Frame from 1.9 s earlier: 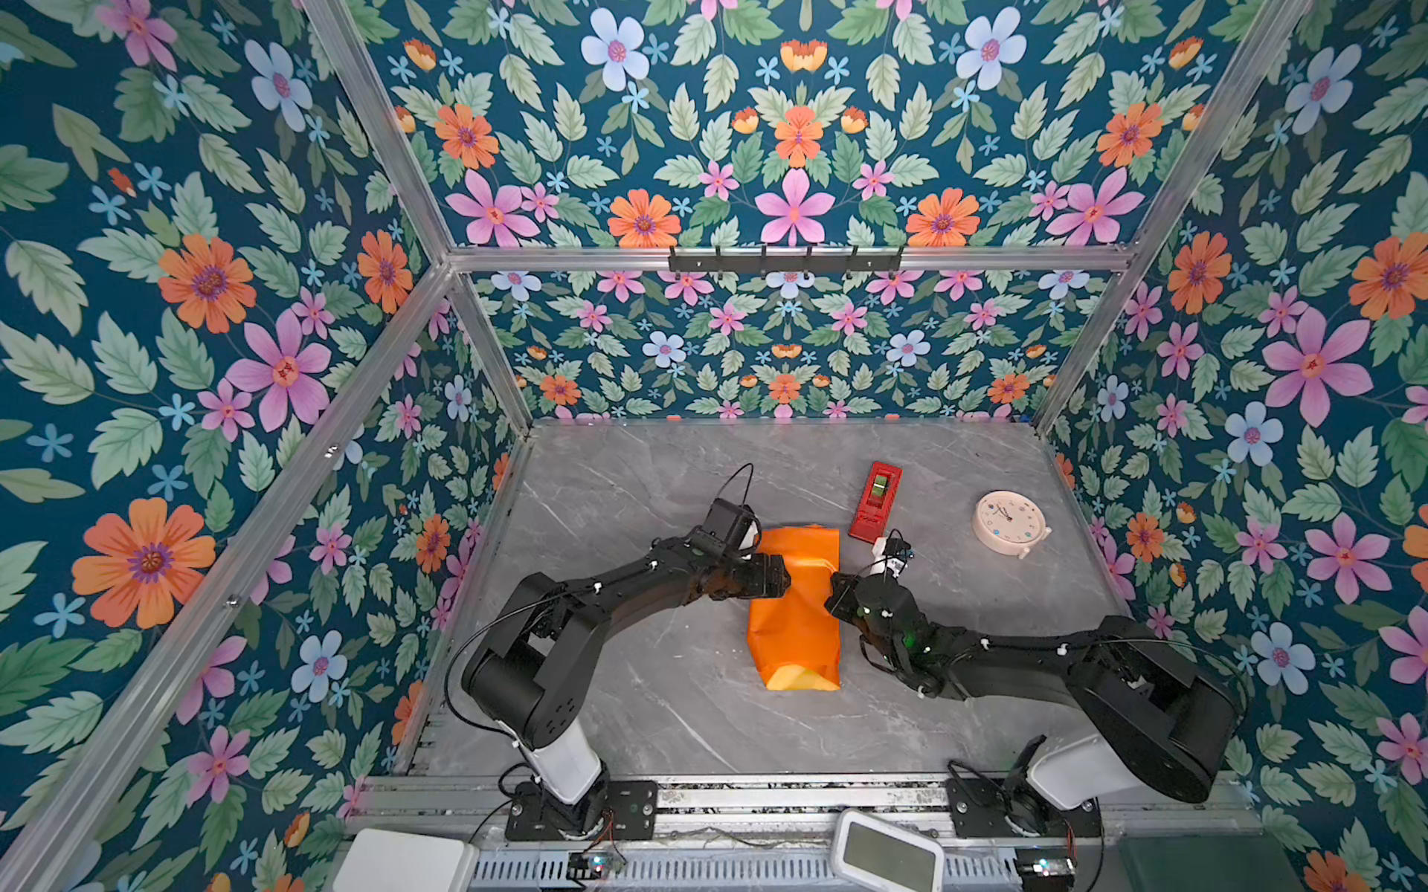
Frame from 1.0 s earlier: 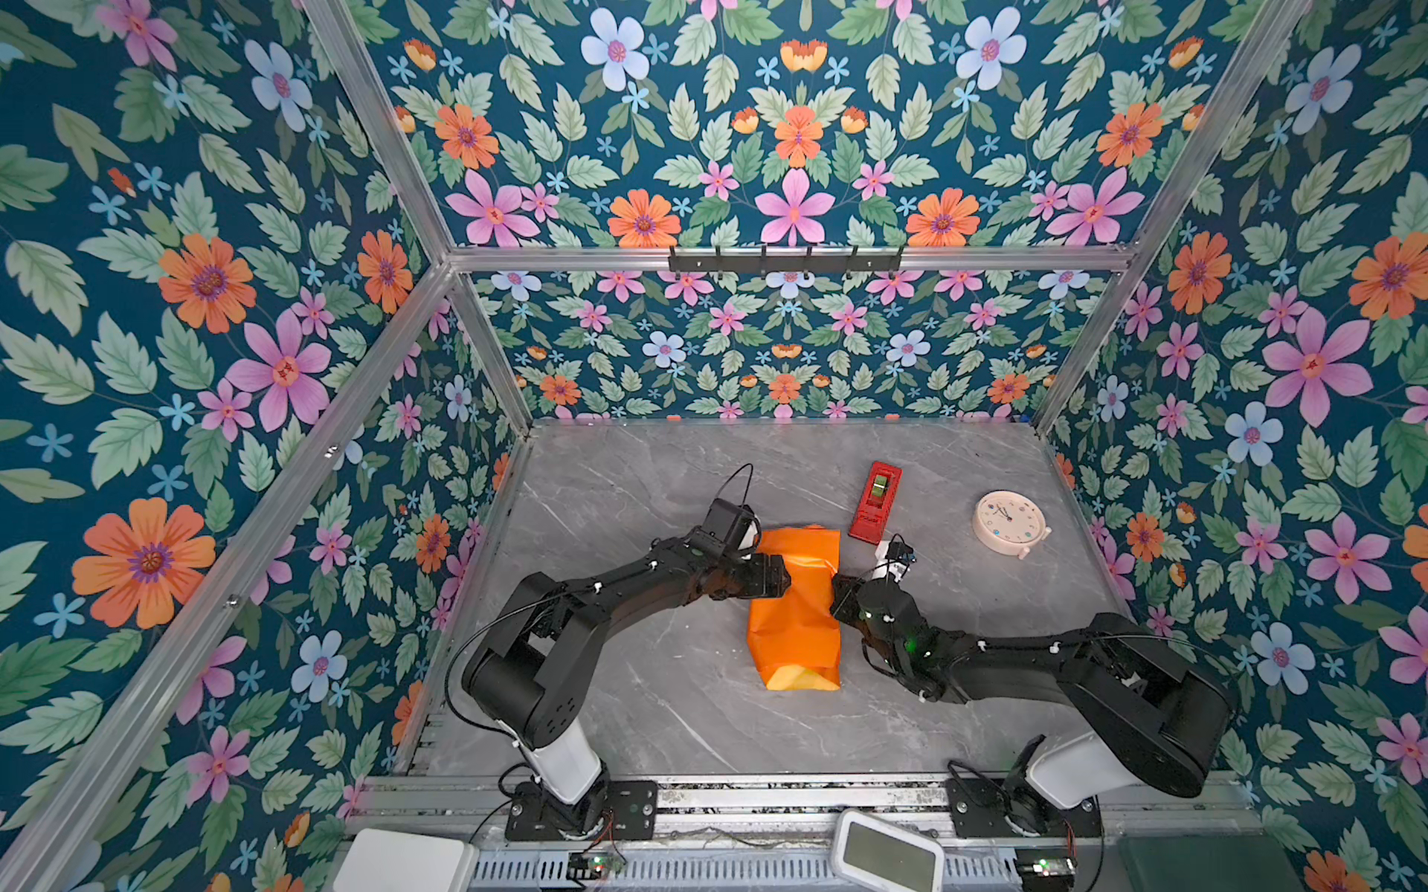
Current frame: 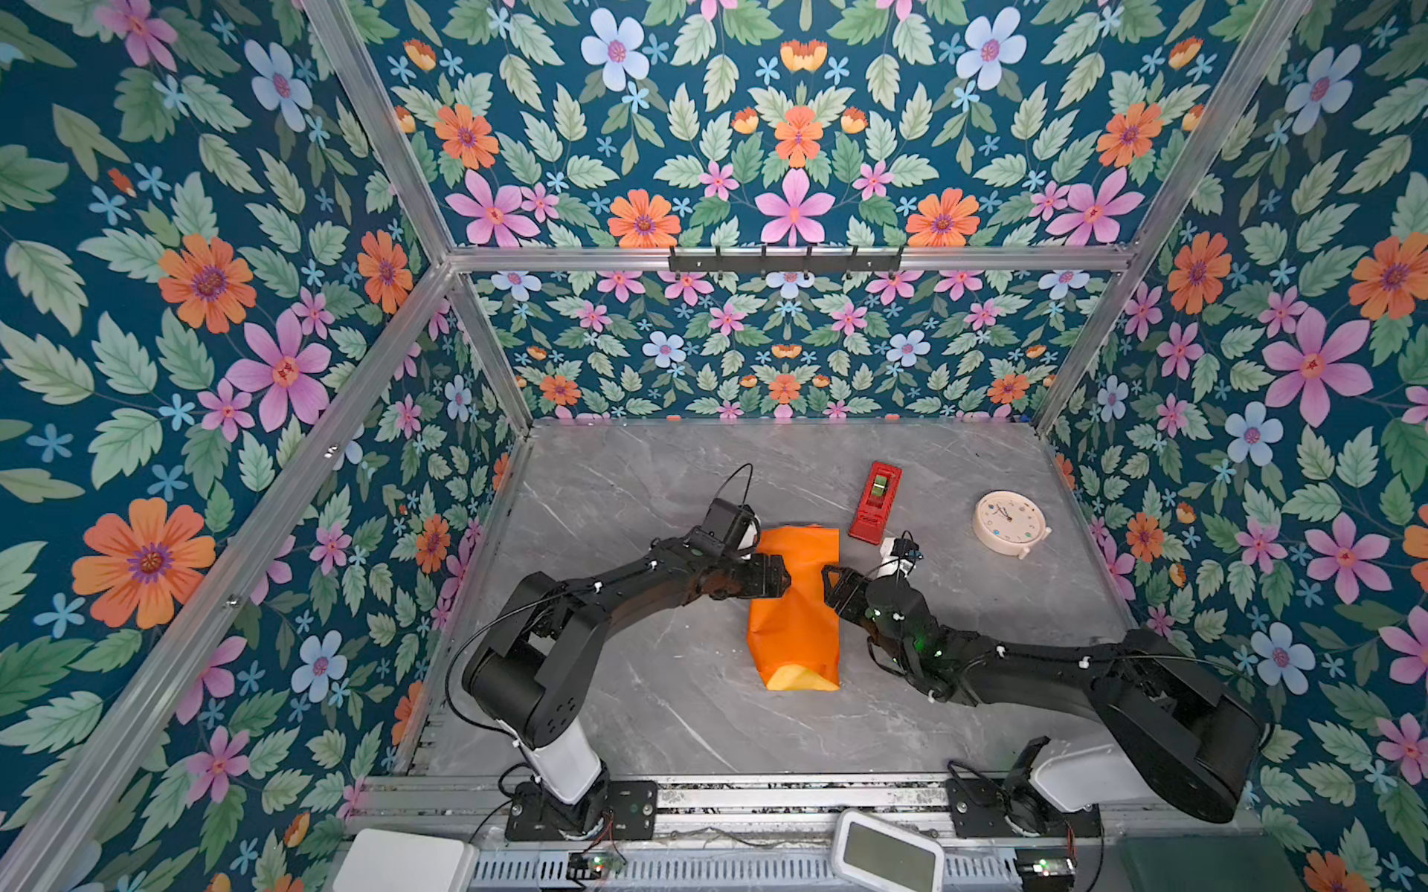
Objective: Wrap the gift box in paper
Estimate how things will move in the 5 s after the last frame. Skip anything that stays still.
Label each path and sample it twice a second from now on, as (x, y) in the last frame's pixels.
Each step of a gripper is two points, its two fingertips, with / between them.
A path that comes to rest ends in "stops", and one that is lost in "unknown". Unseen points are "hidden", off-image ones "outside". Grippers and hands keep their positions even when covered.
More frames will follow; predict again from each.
robot's right gripper: (825, 570)/(854, 584) (844, 563)/(875, 580) (829, 565)/(838, 569) (823, 567)/(824, 568) (834, 574)/(835, 574) (838, 577)/(839, 577) (837, 579)/(839, 580) (836, 580)/(845, 583) (837, 582)/(850, 588) (843, 573)/(844, 573) (838, 572)/(838, 572)

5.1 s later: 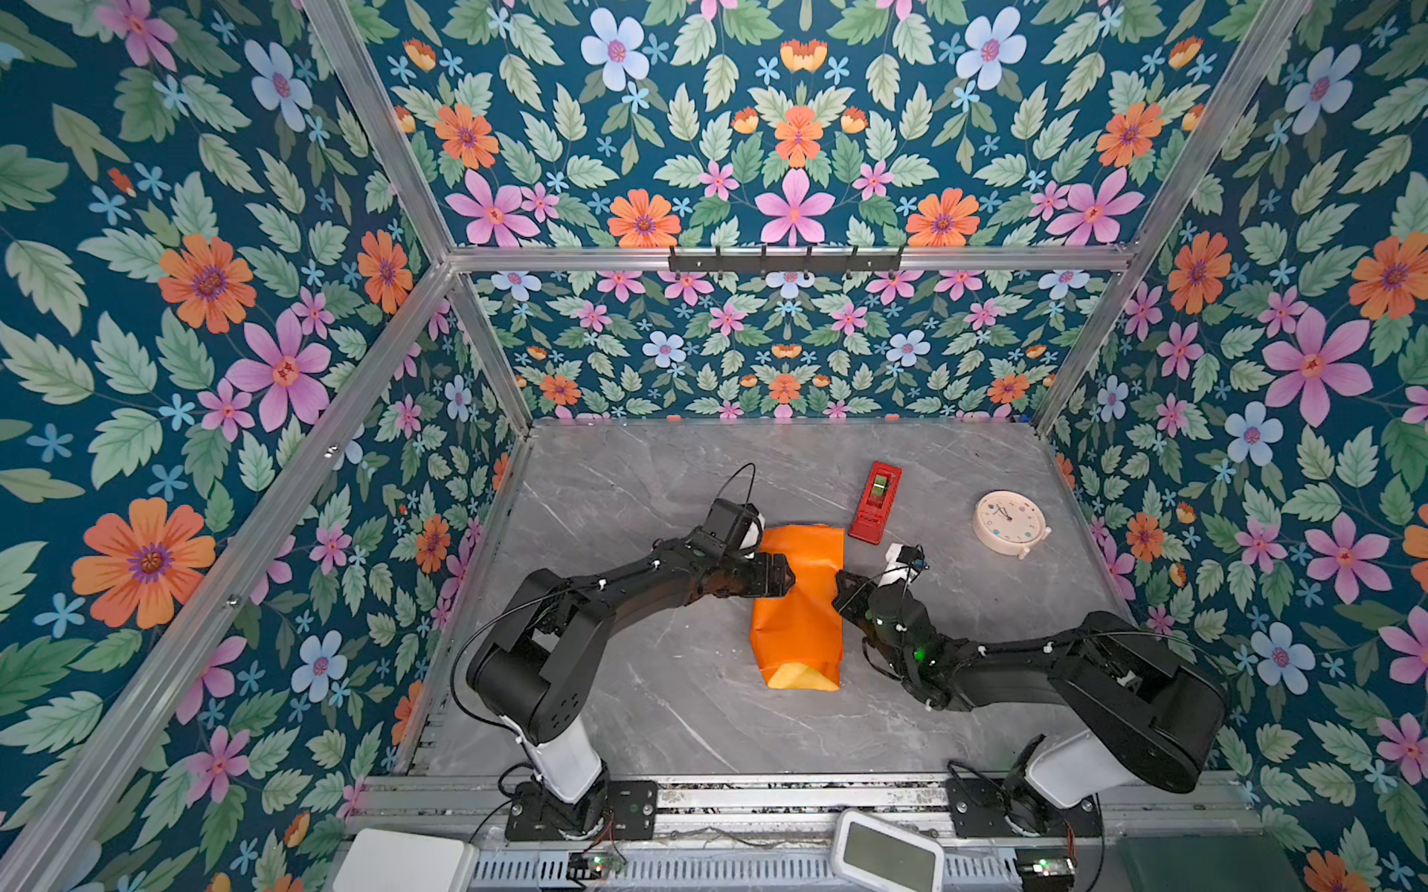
robot's right gripper: (839, 574)/(840, 575) (840, 580)/(841, 581) (838, 581)/(841, 583) (838, 580)/(852, 589) (840, 576)/(858, 589) (868, 572)/(889, 588) (845, 580)/(868, 589) (824, 580)/(845, 587) (818, 583)/(838, 589) stops

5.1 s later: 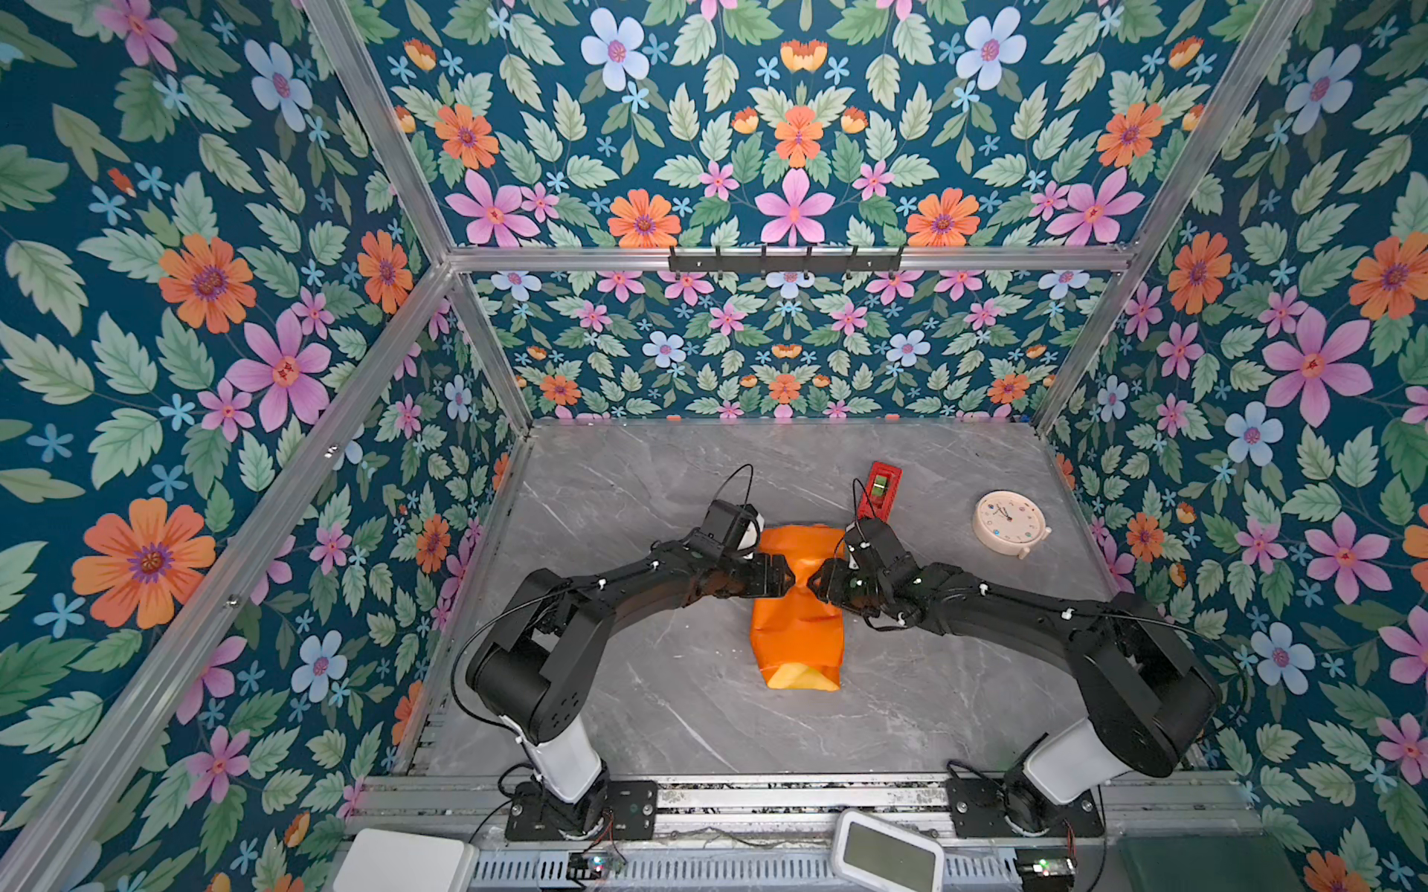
robot's right gripper: (808, 582)/(831, 592) (820, 576)/(847, 589) (821, 578)/(846, 588) (813, 583)/(835, 592) (809, 580)/(832, 591) (830, 573)/(856, 586) (880, 524)/(902, 541) (881, 495)/(892, 508) (869, 499)/(876, 509) (867, 500)/(869, 502) (868, 499)/(868, 500)

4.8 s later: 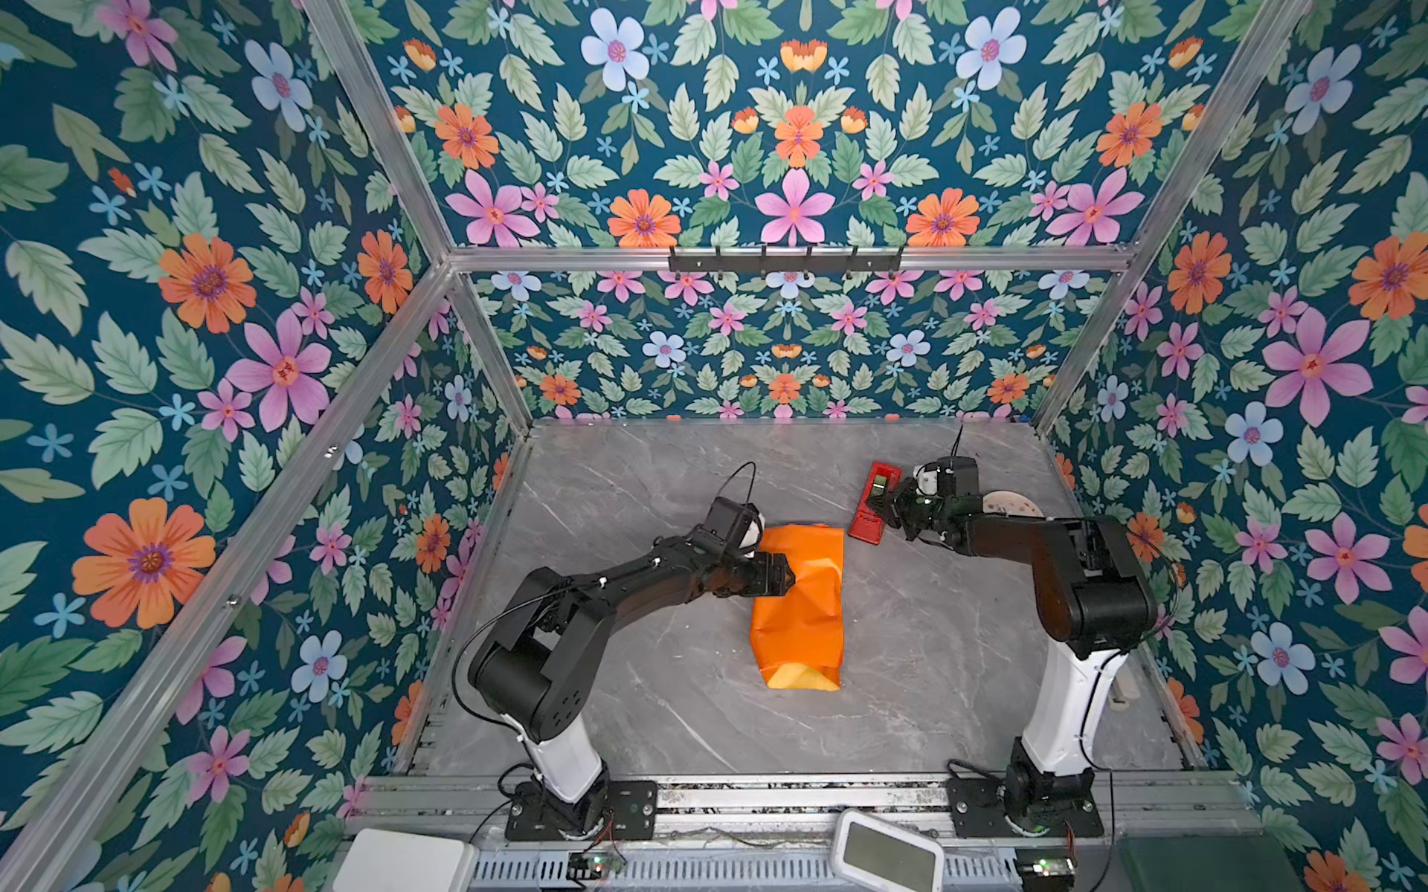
robot's right gripper: (868, 500)/(868, 500) (868, 494)/(868, 494) (864, 500)/(864, 500) (857, 527)/(858, 527) (863, 545)/(863, 546) (854, 534)/(854, 534) (845, 566)/(846, 567) (849, 566)/(849, 567) (848, 561)/(849, 561) (846, 556)/(847, 557) (844, 568)/(845, 568)

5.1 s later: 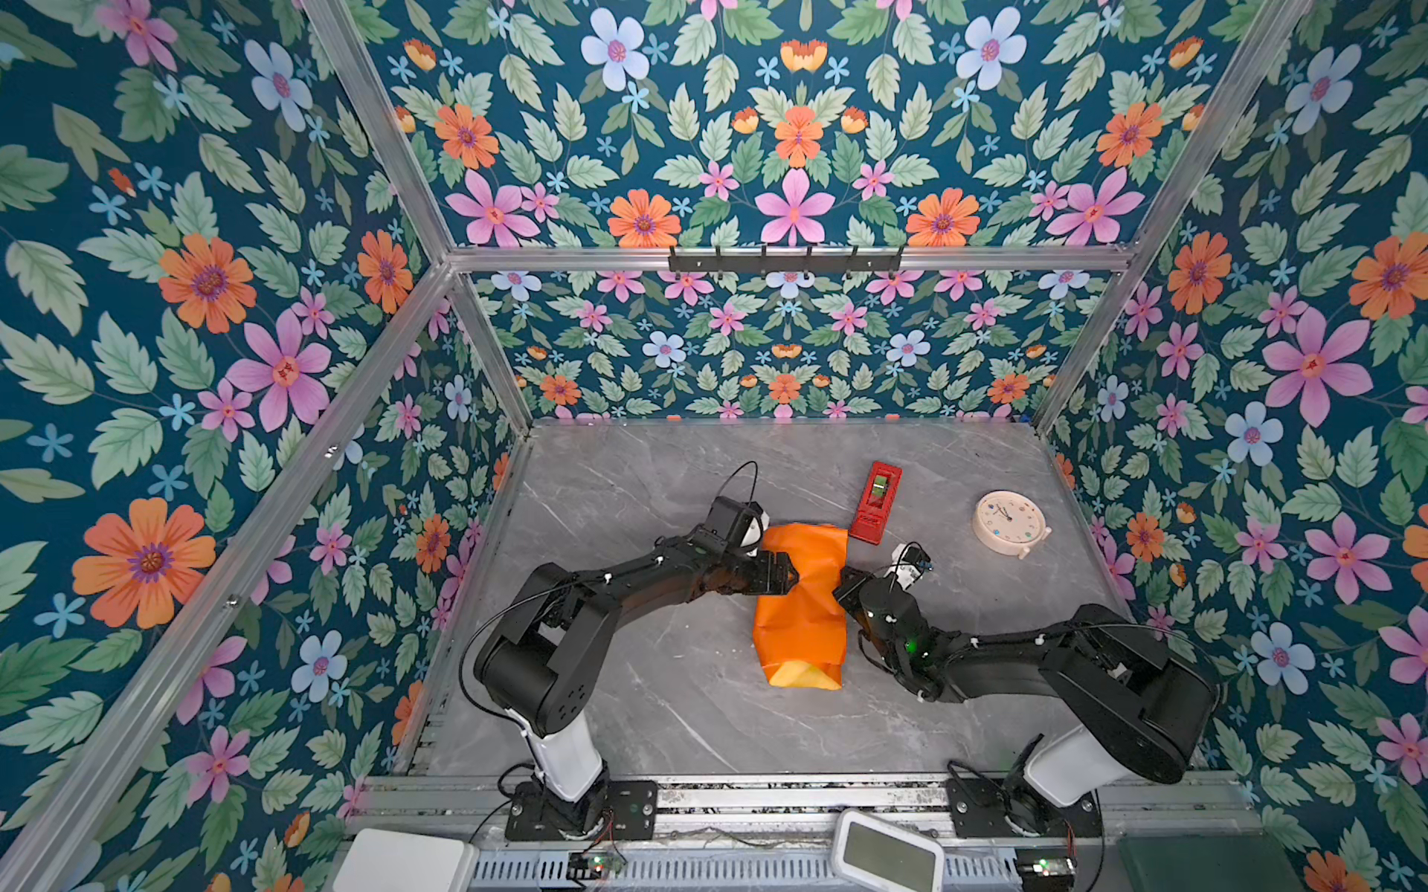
robot's right gripper: (845, 569)/(846, 570) (843, 570)/(846, 573) (843, 569)/(853, 580) (844, 565)/(859, 584) (856, 557)/(874, 582) (854, 563)/(875, 579) (832, 575)/(854, 585) (823, 580)/(845, 589) (819, 580)/(839, 589) stops

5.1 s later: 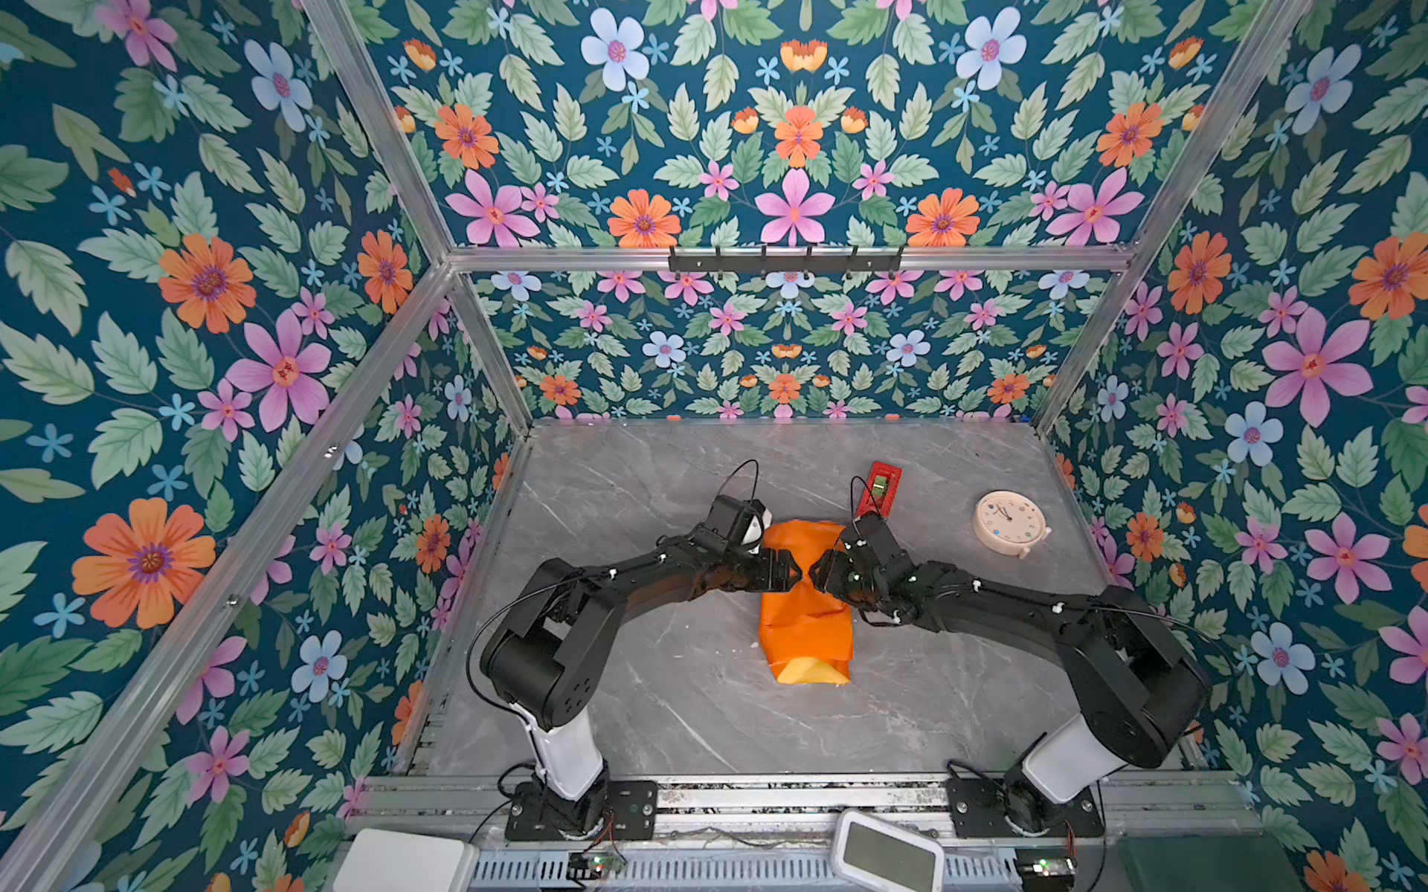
gift box in orange wrapping paper: (806, 602) (806, 602) (806, 602) (799, 598) (794, 593) (787, 579) (783, 569) stops
robot's left gripper: (758, 585)/(796, 585) (757, 585)/(796, 584) (757, 585)/(796, 584) (745, 572)/(793, 570) (735, 578)/(776, 568) (735, 560)/(772, 546) (733, 606)/(775, 595) (736, 579)/(779, 573) (777, 545)/(809, 538) stops
robot's right gripper: (810, 571)/(837, 583) (803, 561)/(838, 578) (821, 554)/(861, 572) (824, 563)/(865, 580) (803, 566)/(837, 580) (794, 527)/(825, 543) (793, 578)/(829, 586) (818, 609)/(856, 604) (767, 672)/(800, 646) (749, 646)/(780, 623) (735, 658)/(755, 639)

